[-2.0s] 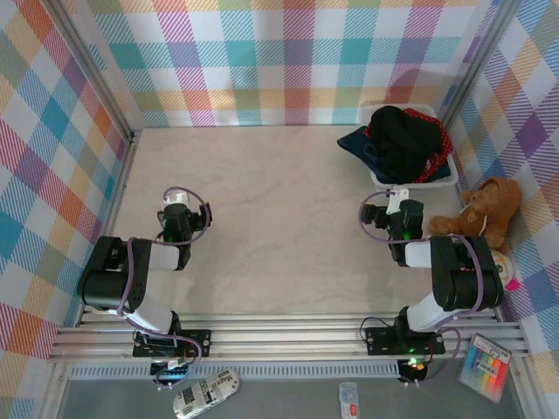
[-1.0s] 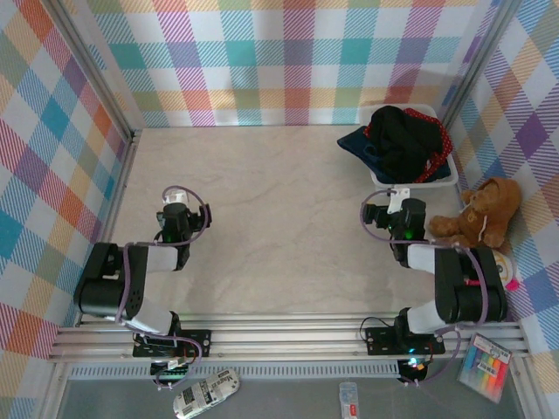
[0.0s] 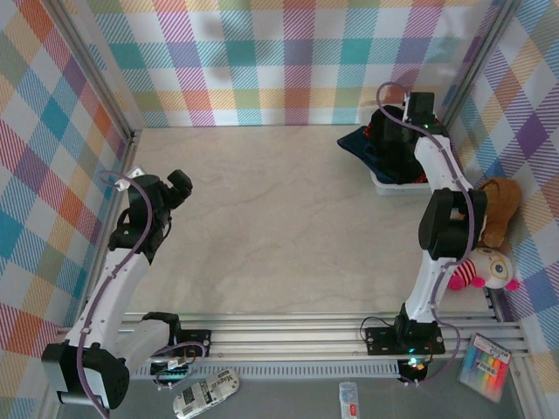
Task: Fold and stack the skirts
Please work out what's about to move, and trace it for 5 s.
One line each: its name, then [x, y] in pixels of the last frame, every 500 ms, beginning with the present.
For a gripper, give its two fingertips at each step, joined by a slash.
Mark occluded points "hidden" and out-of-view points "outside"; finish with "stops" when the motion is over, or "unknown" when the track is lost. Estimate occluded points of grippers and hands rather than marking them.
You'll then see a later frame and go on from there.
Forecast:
black skirt: [402, 141] [363, 144] [321, 158] [265, 214] [271, 226] [270, 227] [279, 218] [279, 218] [279, 218] [276, 213] [271, 199]
robot's left gripper: [153, 198]/[178, 177] [169, 204]/[192, 185] [178, 194]/[201, 176] [163, 194]/[188, 174] [197, 224]/[219, 204] [222, 237]/[243, 218] [191, 248]/[207, 230] [204, 261]/[212, 252] [207, 259]/[207, 258] [209, 249]/[209, 249] [205, 213]/[205, 213]
robot's right gripper: [393, 129]/[419, 130] [389, 116]/[390, 116] [291, 90]/[291, 90] [314, 154]/[324, 157] [312, 193]/[335, 202] [296, 215]/[320, 226] [306, 194]/[330, 204] [309, 232]/[334, 224] [320, 272]/[326, 251] [327, 261]/[328, 254] [325, 227]/[325, 226]

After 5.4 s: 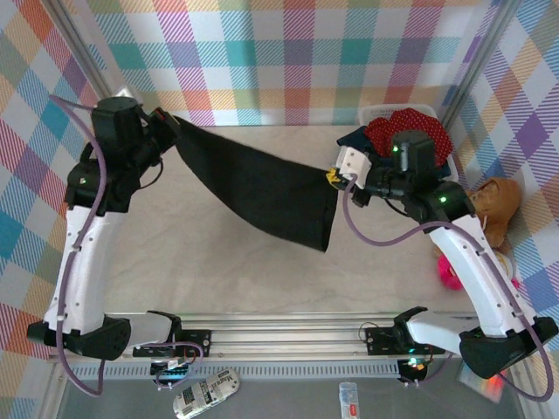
black skirt: [266, 188] [264, 143] [264, 147] [256, 192] [256, 192] [258, 195] [257, 201] [256, 201] [253, 201] stops
robot's left gripper: [170, 120]/[170, 120] [173, 84]/[173, 84] [172, 162]/[174, 161] [175, 239]/[197, 215] [195, 215]/[217, 197] [200, 229]/[220, 209] [187, 237]/[208, 215] [181, 240]/[202, 218] [168, 252]/[190, 229] [167, 260]/[187, 236] [173, 253]/[186, 235]
robot's right gripper: [329, 174]/[329, 174] [329, 125]/[329, 125] [318, 173]/[318, 172] [298, 227]/[319, 207] [299, 215]/[324, 223] [310, 205]/[324, 211] [304, 195]/[319, 199] [309, 204]/[314, 205] [303, 201]/[305, 202] [319, 214]/[331, 224] [310, 242]/[319, 251]

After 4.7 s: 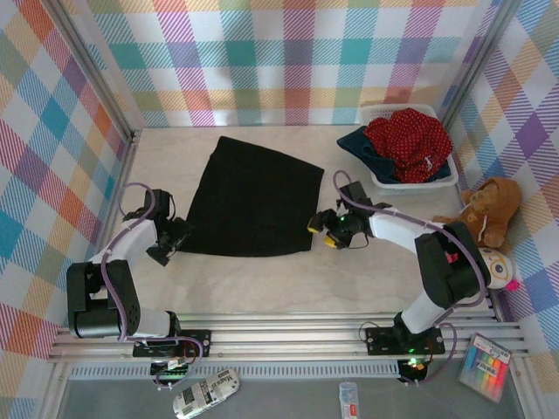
black skirt: [252, 202] [252, 202] [252, 202] [252, 202] [252, 202] [252, 201] [252, 185] [252, 182] [253, 182] [254, 184] [264, 207]
robot's left gripper: [169, 256]/[186, 235] [175, 252]/[187, 235] [176, 252]/[188, 236] [180, 250]/[189, 238] [183, 250]/[183, 250] [175, 240]/[175, 240] [175, 171]/[175, 171] [193, 147]/[193, 147] [189, 153]/[211, 136] [225, 176]/[245, 160] [237, 208]/[257, 192]
robot's right gripper: [312, 229]/[325, 239] [307, 245]/[315, 254] [302, 244]/[309, 251] [304, 246]/[304, 246] [305, 245]/[305, 245] [314, 237]/[314, 238] [318, 187]/[318, 188] [320, 175]/[320, 175] [316, 167]/[335, 185] [274, 171]/[295, 184] [293, 208]/[315, 220]

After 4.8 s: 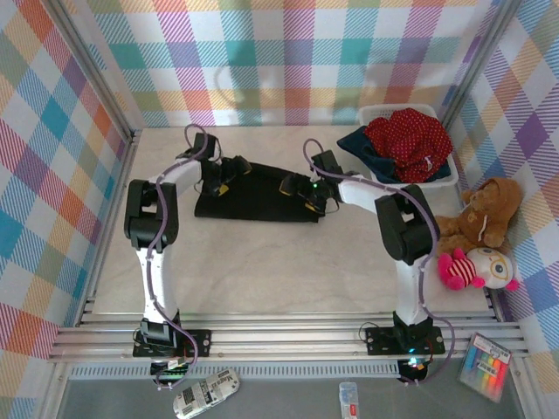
black skirt: [257, 192] [274, 230] [274, 230] [277, 227] [278, 226] [279, 221] [279, 220] [279, 221] [279, 221] [279, 222] [274, 220]
robot's left gripper: [229, 189]/[248, 173] [232, 228]/[254, 210] [235, 203]/[256, 186] [240, 192]/[264, 177] [271, 207]/[288, 200] [281, 204]/[293, 199] [275, 206]/[292, 198] [290, 223]/[293, 221] [294, 243]/[300, 240] [252, 217]/[263, 210] [220, 230]/[225, 226]
robot's right gripper: [284, 192]/[306, 205] [303, 217]/[327, 226] [296, 189]/[319, 201] [317, 190]/[339, 205] [338, 221]/[356, 241] [333, 224]/[345, 240] [340, 224]/[340, 225] stops

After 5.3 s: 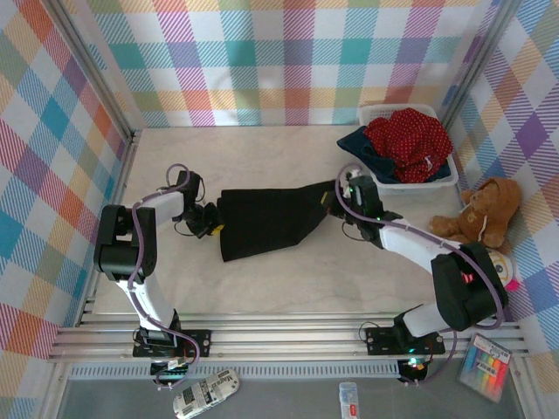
black skirt: [272, 218] [257, 223] [258, 223] [258, 223] [258, 223] [257, 221] [257, 219] [259, 217] [259, 217] [260, 216] [265, 209]
robot's left gripper: [222, 229]/[223, 228] [223, 228]/[223, 228] [223, 228]/[224, 228] [223, 228]/[226, 225] [208, 219]/[222, 207] [248, 221]/[260, 206] [234, 226]/[248, 212] [232, 198]/[253, 186] [212, 223]/[231, 210] [221, 223]/[230, 217] [229, 207]/[231, 205]
robot's right gripper: [325, 199]/[326, 199] [244, 221]/[245, 220] [244, 244]/[244, 242] [237, 247]/[246, 234] [263, 193]/[287, 188] [253, 194]/[274, 200] [269, 202]/[288, 217] [277, 204]/[297, 217] [267, 200]/[282, 195] [264, 197]/[264, 197] [279, 198]/[279, 198]

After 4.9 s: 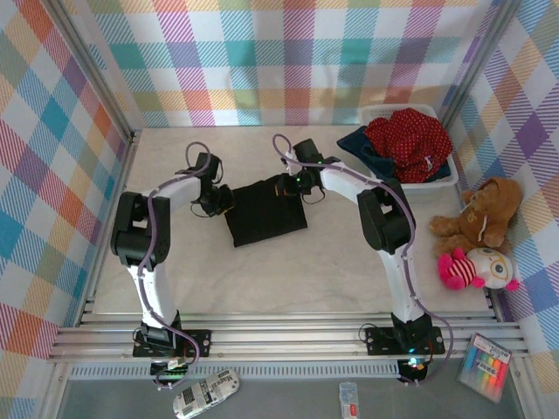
black skirt: [265, 209] [266, 209] [266, 209] [271, 210] [272, 210] [272, 210] [272, 209] [242, 199] [200, 187] [194, 184] [190, 182]
robot's left gripper: [228, 208]/[230, 207] [222, 200]/[237, 194] [227, 186]/[248, 168] [248, 199]/[266, 180] [243, 197]/[263, 180] [248, 208]/[278, 205] [259, 214]/[287, 215] [230, 201]/[258, 202] [166, 194]/[194, 191] [172, 191]/[199, 189] [181, 187]/[208, 182]
robot's right gripper: [278, 193]/[278, 193] [287, 201]/[297, 203] [269, 209]/[289, 212] [269, 215]/[289, 220] [299, 203]/[324, 215] [319, 193]/[345, 207] [340, 195]/[366, 210] [360, 191]/[387, 207] [361, 186]/[388, 203] [383, 163]/[412, 179] [426, 154]/[451, 172]

